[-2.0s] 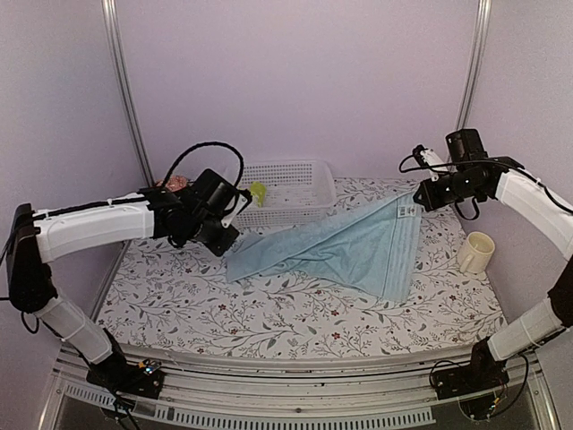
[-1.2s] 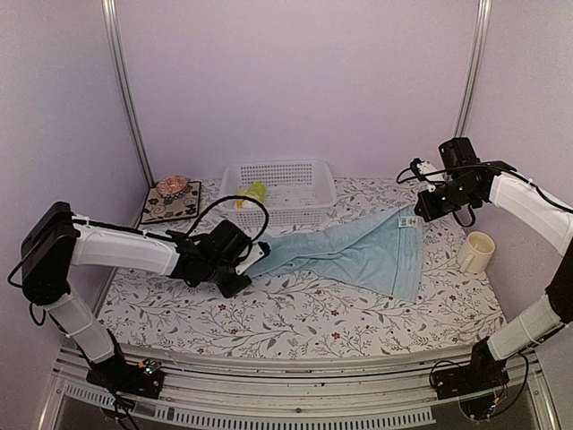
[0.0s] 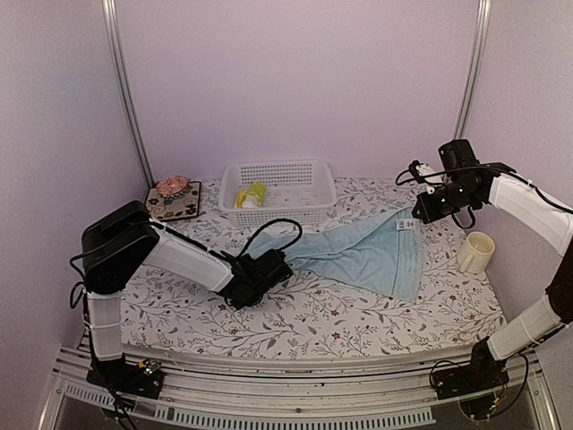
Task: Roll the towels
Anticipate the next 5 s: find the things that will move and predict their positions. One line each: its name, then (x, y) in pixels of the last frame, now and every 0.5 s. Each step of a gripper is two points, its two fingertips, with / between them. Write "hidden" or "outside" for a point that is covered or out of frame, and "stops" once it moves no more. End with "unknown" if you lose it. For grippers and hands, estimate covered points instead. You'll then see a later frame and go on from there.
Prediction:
light blue towel: (355, 252) (355, 252) (355, 252) (355, 251) (350, 248) (332, 238) (331, 268) (331, 274) (338, 261) (325, 252) (321, 243)
robot's left gripper: (240, 263)/(247, 275) (235, 266)/(241, 276) (235, 273)/(235, 273) (240, 262)/(240, 262) (236, 247)/(236, 247) (203, 197)/(203, 197) (211, 212)/(211, 212) (229, 230)/(229, 230) (228, 221)/(228, 221) (199, 217)/(199, 217) (182, 196)/(182, 196)
robot's right gripper: (414, 214)/(415, 213) (414, 213)/(415, 213) (414, 213)/(415, 213) (414, 213)/(415, 212) (428, 201)/(429, 200) (453, 178)/(454, 177) (436, 188)/(437, 187) (421, 228)/(422, 228) (436, 207)/(437, 207) (443, 197)/(444, 197) (453, 187)/(454, 187)

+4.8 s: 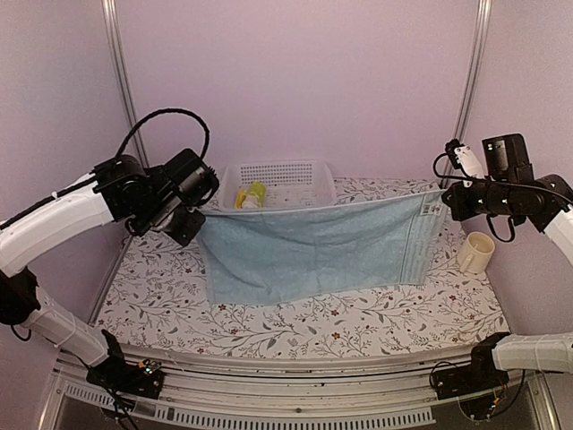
light blue towel: (317, 248) (325, 241) (331, 244) (338, 248) (344, 253) (346, 258) (346, 262) (345, 266) stops
robot's left gripper: (185, 220)/(185, 220) (194, 203)/(194, 203) (218, 221)/(218, 221) (235, 214)/(235, 214) (238, 233)/(238, 233) (241, 231)/(241, 231) (240, 250)/(240, 250) (243, 260)/(243, 260) (246, 273)/(246, 273) (245, 282)/(245, 282) (242, 282)/(242, 282)
robot's right gripper: (444, 197)/(445, 197) (444, 199)/(445, 199) (429, 199)/(431, 198) (434, 198)/(436, 198) (436, 205)/(438, 205) (443, 221)/(444, 221) (446, 227)/(447, 227) (447, 241)/(449, 240) (447, 245)/(449, 245) (445, 247)/(446, 247) (444, 250)/(445, 250)

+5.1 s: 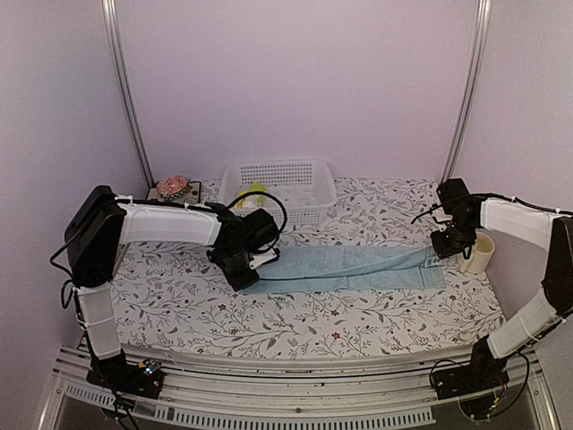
light blue towel: (343, 269) (343, 269) (342, 269) (341, 269) (341, 269) (340, 269) (331, 269) (320, 269) (320, 269) (321, 269) (338, 266)
robot's left gripper: (241, 282)/(241, 282) (241, 281)/(244, 286) (237, 276)/(247, 295) (246, 252)/(260, 272) (248, 262)/(256, 269) (247, 273)/(253, 278) (225, 267)/(231, 272) (222, 266)/(229, 271) (222, 266)/(229, 271) (223, 267)/(229, 273) (224, 263)/(244, 281)
robot's right gripper: (444, 250)/(446, 250) (441, 252)/(444, 251) (431, 256)/(451, 248) (432, 229)/(459, 223) (411, 244)/(429, 244) (406, 244)/(427, 244) (404, 252)/(426, 255) (408, 264)/(429, 269) (410, 267)/(425, 270) (415, 269)/(416, 269) (430, 249)/(431, 249)

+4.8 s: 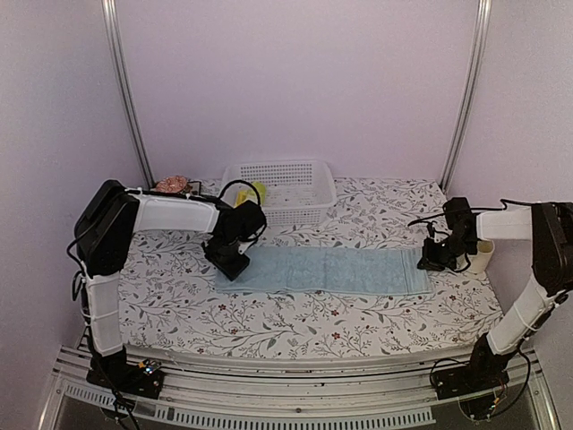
light blue towel: (323, 270) (354, 262) (340, 261) (326, 264) (316, 264) (313, 265) (311, 266) (310, 268) stops
robot's left gripper: (221, 265)/(234, 277) (222, 252)/(246, 273) (217, 249)/(244, 270) (214, 249)/(241, 269) (207, 251)/(235, 271) (202, 251)/(229, 270) (203, 252)/(230, 271) stops
robot's right gripper: (419, 266)/(420, 266) (443, 233)/(444, 233) (399, 217)/(399, 217) (353, 224)/(354, 224) (318, 228)/(319, 228) (307, 231)/(308, 231) (299, 239)/(300, 239) (291, 242)/(292, 242) (280, 250)/(282, 250) (270, 256)/(273, 256) (267, 258)/(274, 257)

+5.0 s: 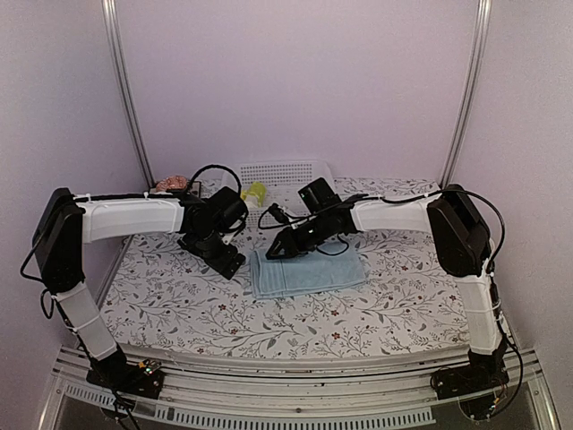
robot's left gripper: (206, 254)/(234, 272) (228, 244)/(255, 258) (251, 264)/(270, 270) (254, 271)/(270, 274) (257, 270)/(272, 273) (259, 265)/(274, 267) (257, 276)/(269, 278) (260, 280)/(265, 281) (258, 284)/(258, 284) (246, 288)/(260, 290) (258, 238)/(275, 240)
robot's right gripper: (267, 258)/(274, 257) (302, 245)/(310, 244) (333, 241)/(341, 240) (338, 240)/(347, 239) (338, 248)/(346, 247) (338, 252)/(346, 252) (338, 252)/(346, 252) (338, 252)/(346, 252) (338, 253)/(346, 252) (339, 252)/(347, 252) (338, 244)/(347, 243)

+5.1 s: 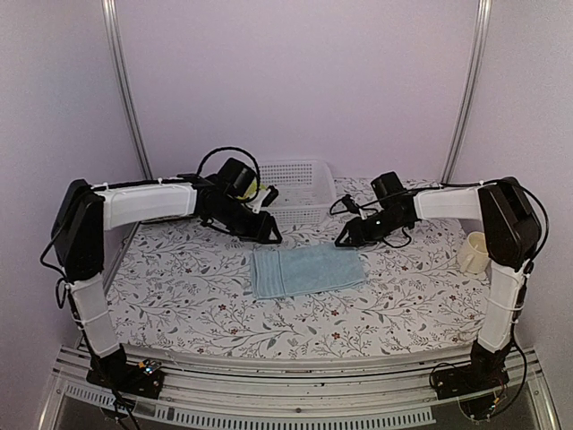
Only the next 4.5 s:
light blue towel: (307, 271) (307, 271) (307, 270) (306, 270) (306, 270) (306, 268) (304, 265) (294, 266) (284, 269) (287, 270)
robot's left gripper: (269, 240)/(280, 241) (272, 257)/(275, 257) (261, 260)/(268, 262) (259, 235)/(279, 241) (269, 283)/(287, 289) (267, 289)/(283, 294) (258, 278)/(276, 284) (244, 258)/(268, 265) (232, 241)/(260, 248) (219, 259)/(244, 259)
robot's right gripper: (337, 244)/(346, 243) (335, 252)/(344, 252) (336, 251)/(345, 252) (339, 232)/(355, 230) (336, 233)/(353, 230) (335, 236)/(351, 234) (335, 247)/(349, 245) (336, 277)/(349, 272) (328, 287)/(338, 277) (343, 262)/(358, 251)

